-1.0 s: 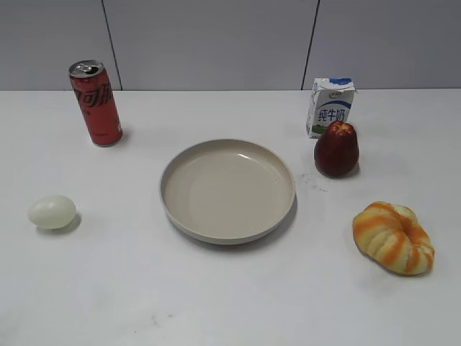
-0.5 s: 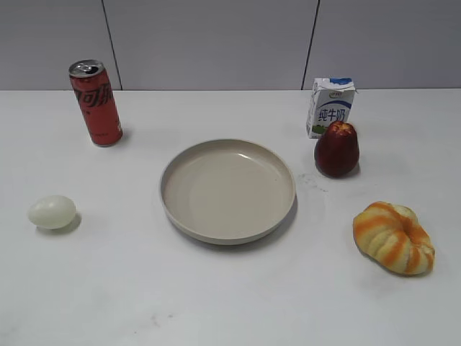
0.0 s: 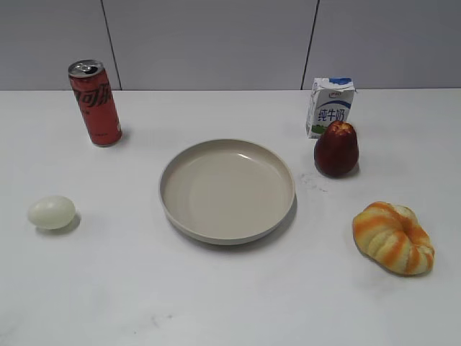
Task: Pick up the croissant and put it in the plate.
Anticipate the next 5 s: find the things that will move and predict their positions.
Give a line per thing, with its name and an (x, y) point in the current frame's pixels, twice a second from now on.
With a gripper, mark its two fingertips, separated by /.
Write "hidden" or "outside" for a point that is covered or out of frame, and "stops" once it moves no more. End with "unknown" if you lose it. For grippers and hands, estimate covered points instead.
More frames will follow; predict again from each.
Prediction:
orange-striped croissant: (393, 239) (393, 239) (393, 239) (393, 239) (394, 241) (324, 186) (254, 130) (238, 157) (226, 177) stops
robot's right gripper: outside outside (406, 200)/(452, 197) (365, 232)/(405, 229) (362, 249)/(396, 246) (381, 243)/(395, 239) (249, 147)/(261, 139) (213, 181)/(223, 174) (203, 195)/(230, 172) (203, 181)/(231, 159) (244, 119)/(276, 107)

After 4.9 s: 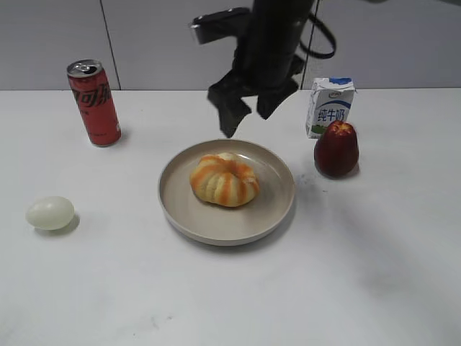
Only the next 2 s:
robot's right gripper: (227, 132)/(259, 118) (355, 41)/(395, 39) outside outside outside

